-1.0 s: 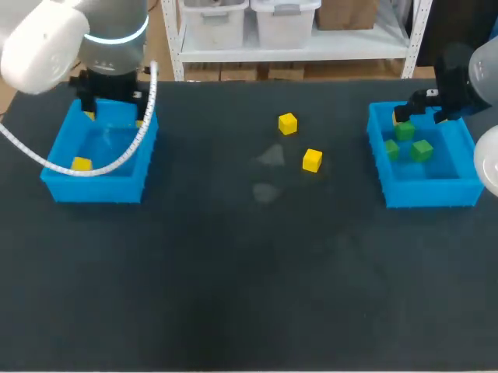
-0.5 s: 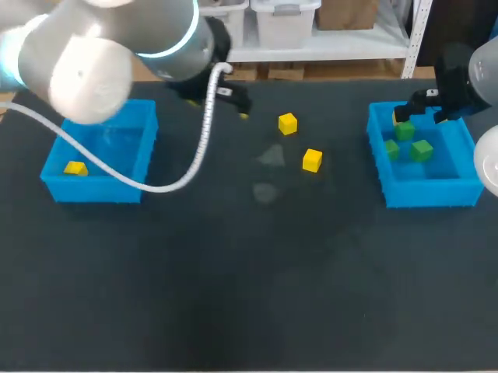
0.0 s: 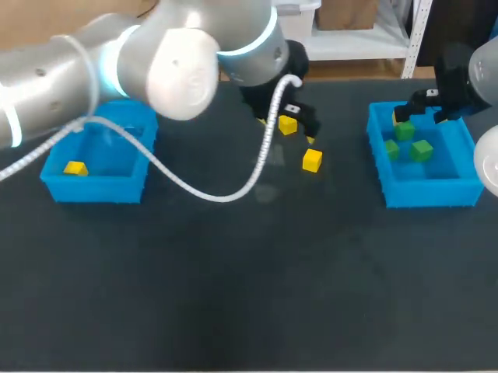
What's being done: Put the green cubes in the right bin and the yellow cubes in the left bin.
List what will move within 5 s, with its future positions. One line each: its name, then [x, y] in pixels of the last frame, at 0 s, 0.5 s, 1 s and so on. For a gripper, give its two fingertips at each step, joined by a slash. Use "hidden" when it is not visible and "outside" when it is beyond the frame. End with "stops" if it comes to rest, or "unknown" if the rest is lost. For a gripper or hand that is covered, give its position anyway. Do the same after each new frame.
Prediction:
yellow cube: [312, 160] [312, 160] [312, 160] [311, 160] [286, 132] [201, 101] [148, 117] [107, 145] [91, 156] stops
robot's left gripper: [269, 124]/[307, 138] [277, 143]/[316, 156] [285, 147]/[323, 162] [292, 159]/[319, 170] [288, 142]/[301, 147] [195, 101]/[210, 103] [110, 126]/[127, 126] [101, 121]/[143, 124] [185, 103]/[227, 117] [222, 73]/[258, 92] [249, 71]/[284, 87]

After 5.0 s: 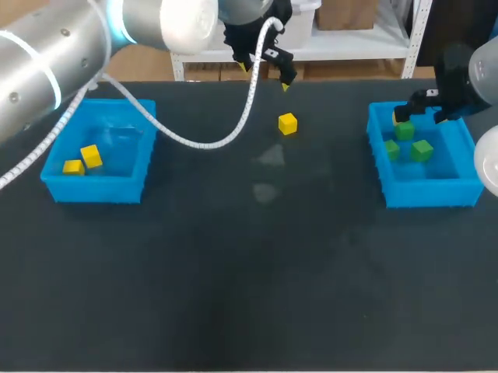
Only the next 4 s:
yellow cube: [288, 124] [288, 124] [288, 124] [288, 124] [288, 124] [254, 98] [209, 75] [153, 89] [119, 98]
robot's left gripper: [249, 71]/[284, 87] [242, 72]/[276, 92] [254, 97]/[283, 116] [266, 108]/[293, 127] [276, 118]/[299, 138] [274, 115]/[284, 122] [195, 68]/[207, 73] [126, 77]/[141, 80] [108, 118]/[123, 120]

